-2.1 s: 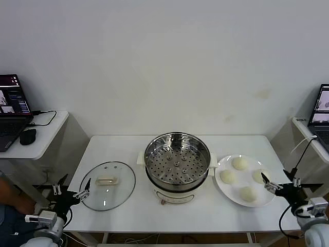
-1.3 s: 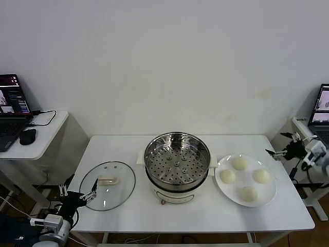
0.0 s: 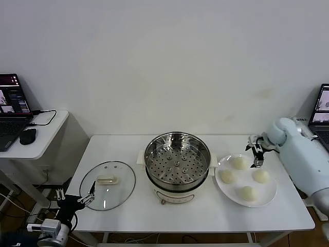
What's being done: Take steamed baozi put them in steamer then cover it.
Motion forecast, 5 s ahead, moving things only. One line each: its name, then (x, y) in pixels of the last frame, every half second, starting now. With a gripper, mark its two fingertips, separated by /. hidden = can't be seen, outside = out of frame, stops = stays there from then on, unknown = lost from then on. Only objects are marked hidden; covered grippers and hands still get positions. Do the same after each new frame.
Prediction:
white baozi: (240, 163) (240, 163) (240, 163) (240, 162) (241, 155) (224, 138) (197, 124) (183, 124) (179, 133) (178, 140) (175, 147)
robot's left gripper: (72, 178)/(95, 182) (72, 181)/(95, 185) (72, 182)/(95, 185) (72, 181)/(95, 185) (77, 179)/(99, 183) (75, 177)/(98, 181) (75, 177)/(98, 180) (76, 181)/(99, 184) (76, 183)/(99, 186) (78, 184)/(101, 188) (81, 185)/(103, 188)
robot's right gripper: (247, 154)/(251, 170) (241, 156)/(244, 172) (241, 157)/(243, 172) (243, 159)/(244, 170) (245, 149)/(246, 160) (222, 120)/(223, 131) (188, 113)/(196, 124) (177, 125)/(189, 131) (175, 132)/(188, 135) (174, 140)/(186, 144) (170, 146)/(182, 150)

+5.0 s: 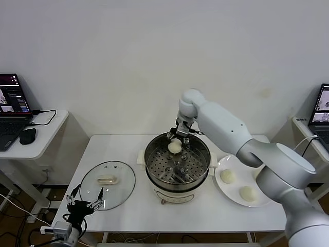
white baozi: (228, 177) (228, 177) (228, 177) (228, 177) (228, 177) (228, 177) (228, 177) (228, 177) (228, 176) (228, 171) (226, 158)
robot's left gripper: (81, 185)/(103, 188) (81, 185)/(103, 189) (82, 184)/(105, 188) (89, 184)/(110, 189) (91, 186)/(113, 191) (91, 187)/(113, 192) (92, 189)/(113, 194) (93, 189)/(114, 194) (93, 190)/(114, 195) (94, 190)/(115, 195) (94, 188)/(116, 193)
robot's right gripper: (170, 146)/(182, 150) (167, 141)/(184, 148) (183, 117)/(195, 133) (229, 125)/(233, 144) (239, 153)/(242, 172) (232, 165)/(235, 182) (231, 169)/(234, 185) (230, 169)/(232, 185) (230, 170)/(232, 186) (230, 170)/(231, 181) (228, 151)/(229, 164)

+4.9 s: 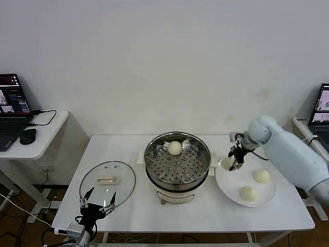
white baozi: (228, 163) (215, 138) (189, 139) (168, 150) (163, 157) (159, 161) stops
robot's left gripper: (94, 189)/(115, 193) (92, 184)/(114, 190) (91, 182)/(112, 187) (91, 184)/(113, 189) (93, 183)/(114, 188) (95, 184)/(116, 188) (95, 184)/(116, 188) (98, 186)/(120, 191) (102, 190)/(123, 195) (101, 192)/(122, 197) (102, 193)/(123, 198)
robot's right gripper: (230, 157)/(231, 169) (215, 133)/(217, 146) (189, 136)/(191, 149) (169, 147)/(172, 159) (163, 155)/(165, 167) (161, 156)/(163, 169) (169, 145)/(172, 162) (212, 141)/(217, 160) (244, 162)/(251, 181) (248, 177)/(254, 195) (247, 184)/(253, 202)

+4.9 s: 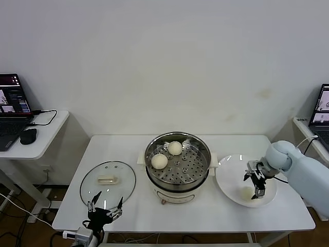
white baozi: (248, 193) (248, 193) (249, 191) (249, 188) (235, 153) (195, 137) (185, 152) (179, 165) (178, 172) (178, 175) (178, 177)
robot's left gripper: (102, 192)/(123, 198) (102, 193)/(123, 199) (103, 194)/(123, 199) (103, 192)/(123, 198) (101, 188)/(122, 193) (95, 187)/(116, 191) stops
robot's right gripper: (246, 183)/(253, 201) (245, 186)/(252, 204) (247, 188)/(253, 203) (249, 183)/(253, 196) (233, 148)/(238, 161) (191, 134)/(201, 146) (176, 148)/(191, 154) (173, 167)/(189, 168) (172, 175)/(187, 175) (172, 179)/(187, 180) (170, 166)/(190, 170)

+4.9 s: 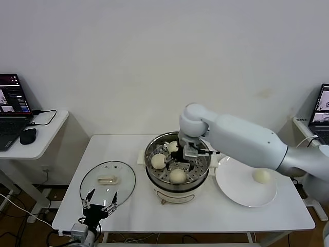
white baozi: (261, 176) (261, 176) (261, 176) (261, 176) (261, 176) (261, 176) (261, 176) (261, 176) (262, 176) (255, 169) (239, 154)
robot's left gripper: (95, 190)/(117, 193) (98, 189)/(119, 193) (103, 189)/(124, 194) (104, 191)/(124, 196) (102, 192)/(123, 196) (103, 192)/(123, 197) (103, 194)/(123, 199) (104, 194)/(124, 199) (104, 195)/(124, 200) (104, 195)/(124, 199) (103, 192)/(124, 197)
robot's right gripper: (169, 171)/(190, 174) (187, 139)/(202, 155) (234, 135)/(239, 154) (254, 153)/(257, 171) (261, 163)/(265, 180) (263, 165)/(268, 182) (261, 168)/(266, 184) (262, 170)/(267, 186) (262, 169)/(266, 185) (264, 170)/(267, 183) (258, 157)/(260, 169)

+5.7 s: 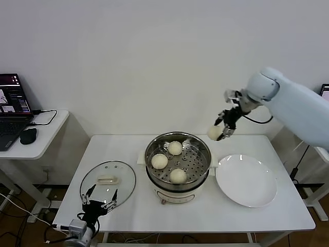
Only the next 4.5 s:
white baozi: (215, 133) (203, 142) (190, 151) (191, 156) (192, 158) stops
robot's left gripper: (97, 186)/(118, 190) (95, 185)/(116, 189) (94, 184)/(116, 188) (96, 184)/(117, 188) (97, 184)/(118, 188) (99, 183)/(120, 187) (98, 183)/(120, 188) (90, 179)/(112, 183) (89, 175)/(111, 181) (91, 171)/(106, 182)
robot's right gripper: (218, 128)/(221, 142) (201, 136)/(203, 149) (192, 147)/(195, 159) (192, 151)/(195, 163) (194, 154)/(197, 166) (195, 145)/(198, 161) (200, 110)/(196, 128) (234, 96)/(217, 110) (264, 138)/(244, 141) (279, 167)/(259, 164)

